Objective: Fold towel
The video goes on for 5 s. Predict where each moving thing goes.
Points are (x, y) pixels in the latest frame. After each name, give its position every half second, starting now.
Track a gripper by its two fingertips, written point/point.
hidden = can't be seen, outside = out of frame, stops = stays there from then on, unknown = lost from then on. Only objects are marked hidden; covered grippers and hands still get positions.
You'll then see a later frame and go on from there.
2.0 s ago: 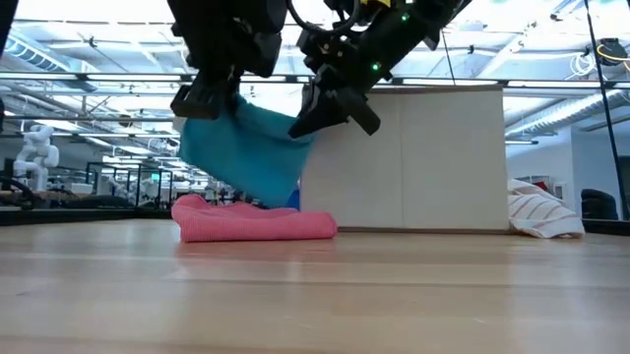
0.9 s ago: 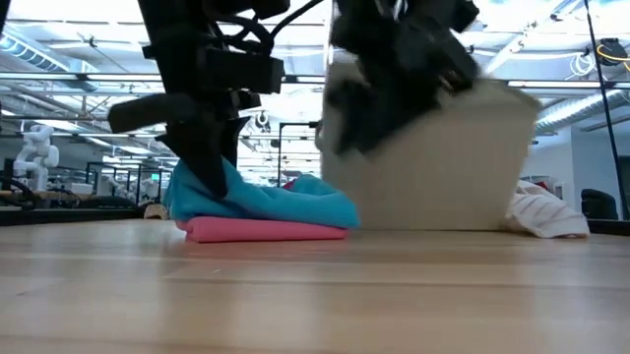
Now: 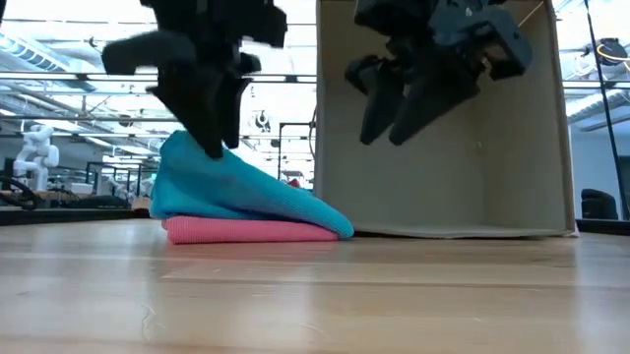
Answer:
teal cloth: (236, 195) (238, 201) (240, 207) (241, 210) (235, 210) (209, 208) (178, 206) stops
pink cloth: (250, 229) (250, 229) (250, 229) (250, 229) (245, 230) (218, 230) (185, 231) (177, 232) (177, 232) (177, 232) (184, 233)
white cardboard box: (443, 116) (443, 116) (443, 116) (444, 116) (441, 114) (435, 109) (445, 109) (446, 117) (410, 133) (398, 145) (400, 148)
robot's left gripper: (235, 150)/(218, 159) (252, 130)/(240, 139) (239, 221)/(230, 234) (234, 234)/(226, 247) (230, 235)/(222, 248) (200, 239)/(186, 254) (170, 241)/(148, 258) (168, 242)/(146, 259) (170, 241)/(149, 258) (171, 241)/(150, 258) (199, 205)/(183, 217)
robot's right gripper: (396, 142)/(369, 142) (410, 71)/(381, 80) (523, 108)/(482, 102) (591, 135)/(544, 123) (562, 162)/(537, 154) (527, 122)/(527, 122) (559, 64)/(559, 64) (467, 61)/(467, 61) (387, 93)/(387, 93) (380, 49)/(370, 49) outside

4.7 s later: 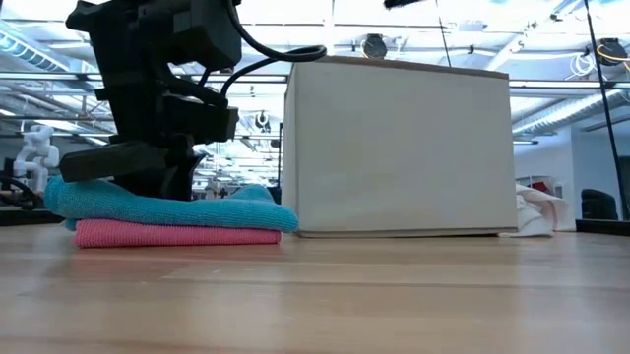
teal cloth: (169, 206) (177, 206) (185, 206) (199, 202) (232, 179) (265, 156) (339, 87) (365, 12) (366, 43) hidden hidden
pink cloth: (177, 232) (188, 234) (200, 236) (218, 235) (263, 218) (308, 202) (404, 123) (393, 27) (384, 51) hidden hidden
white cardboard box: (400, 148) (400, 148) (400, 148) (400, 148) (400, 148) (400, 148) (400, 148) (400, 148) (400, 148) (400, 148) (414, 142)
robot's left gripper: (173, 239)/(153, 256) (195, 203)/(178, 214) (209, 207)/(190, 210) (198, 206)/(177, 208) (180, 208)/(154, 211) (177, 189)/(144, 189) (246, 101)/(212, 86) (271, 63)/(240, 41) (276, 63)/(247, 41) (279, 65)/(251, 43) (291, 63)/(267, 42)
robot's right gripper: (399, 7)/(385, 9) (438, 0)/(399, 11) (365, 170)/(332, 151) (296, 215)/(276, 185) (252, 247)/(247, 228) (290, 213)/(289, 213) (411, 54)/(411, 54) outside (385, 18)/(385, 18) (384, 112)/(384, 112) (398, 105)/(394, 103)

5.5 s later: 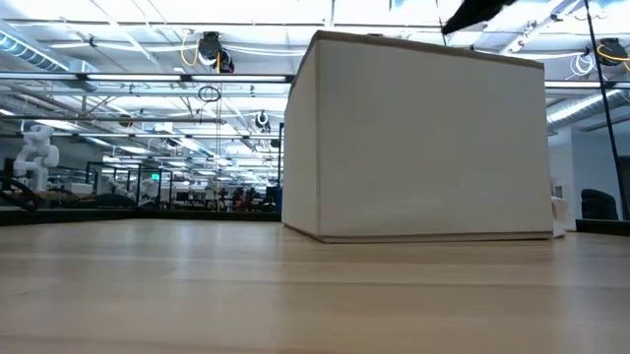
white cardboard box: (416, 141) (416, 141) (390, 149) (379, 151) (378, 151) (374, 152) (368, 152) (361, 152) (358, 152) stops
white towel with red stripes: (520, 209) (520, 209) (518, 209) (517, 209) (517, 209) (510, 204) (500, 196) (489, 187) (500, 144) (510, 102) (532, 89)
robot's left gripper: outside (367, 16)/(368, 22) (339, 78)/(340, 87) (331, 64)/(332, 78) (357, 29)/(358, 38) (356, 30)/(358, 36) (360, 25)/(363, 29) (356, 28)/(359, 32) (354, 32)/(356, 36) outside outside
robot's right gripper: (447, 27)/(441, 34) (508, 71)/(507, 75) (501, 120)/(502, 121) (496, 124)/(497, 124) (507, 144)/(507, 148) (508, 209)/(516, 207) (514, 237)/(515, 236) (466, 142)/(466, 142) (451, 20)/(451, 20) outside outside

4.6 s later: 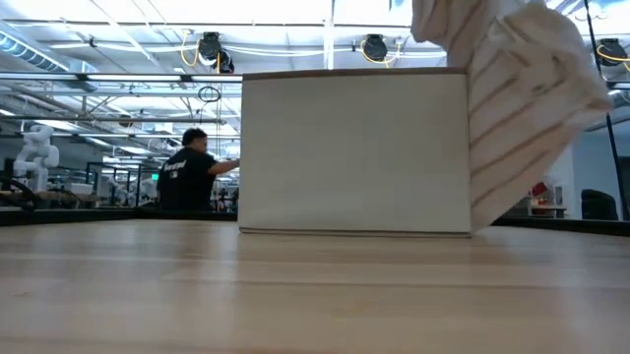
white towel with red stripes: (512, 93) (537, 88) (482, 98) (441, 113) (400, 127) (351, 120) (323, 119) (290, 151) (241, 182) (212, 187) (211, 187)
robot's left gripper: outside outside outside outside outside outside outside outside outside (138, 28)/(135, 27) (143, 32)/(141, 31)
robot's right gripper: outside outside outside outside outside outside outside outside (593, 12)/(536, 35) (546, 196)/(512, 190) (537, 249)/(504, 240)

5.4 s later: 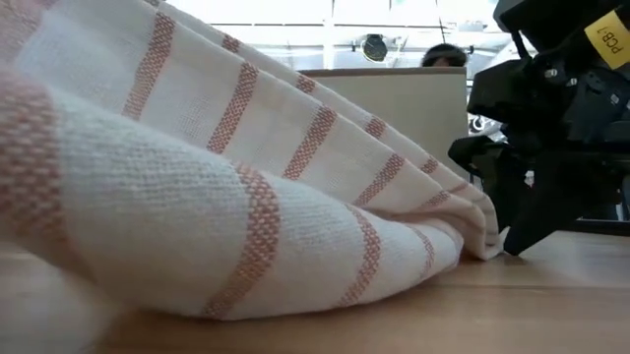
white towel with red stripes: (209, 187) (240, 201) (272, 216) (296, 226) (305, 228) (305, 230) (305, 230) (271, 198) (288, 116) (355, 94) (333, 121)
robot's left gripper: (153, 37)/(150, 36) (147, 51)/(144, 50) (119, 91)/(94, 89) (128, 73)/(96, 59) (66, 115)/outside (5, 295)/outside outside outside outside outside outside
robot's right gripper: (506, 249)/(482, 241) (488, 240)/(487, 240) (495, 138)/(495, 138) (545, 111)/(545, 111) (563, 115)/(563, 115) (568, 113)/(568, 113) (563, 111)/(563, 111) (555, 98)/(555, 98) outside outside outside

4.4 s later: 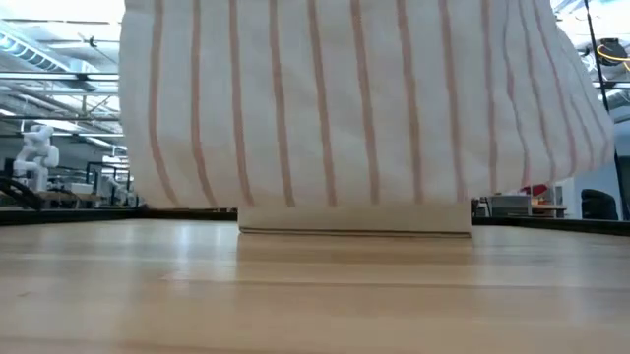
white towel with red stripes: (359, 88) (337, 116) (315, 143) (315, 241) (307, 204) (313, 181) (315, 177) (315, 177) (315, 177) (315, 183) (317, 214)
robot's left gripper: outside outside outside outside outside outside (42, 46)/(11, 34) (159, 217)/(152, 220) (206, 230)/(202, 234) (241, 204)/(239, 206) (173, 201)/(163, 199)
robot's right gripper: outside outside outside outside outside outside outside (571, 166)/(541, 167) (540, 243)/(524, 237) (516, 242)/(506, 235) (500, 223)/(491, 218)

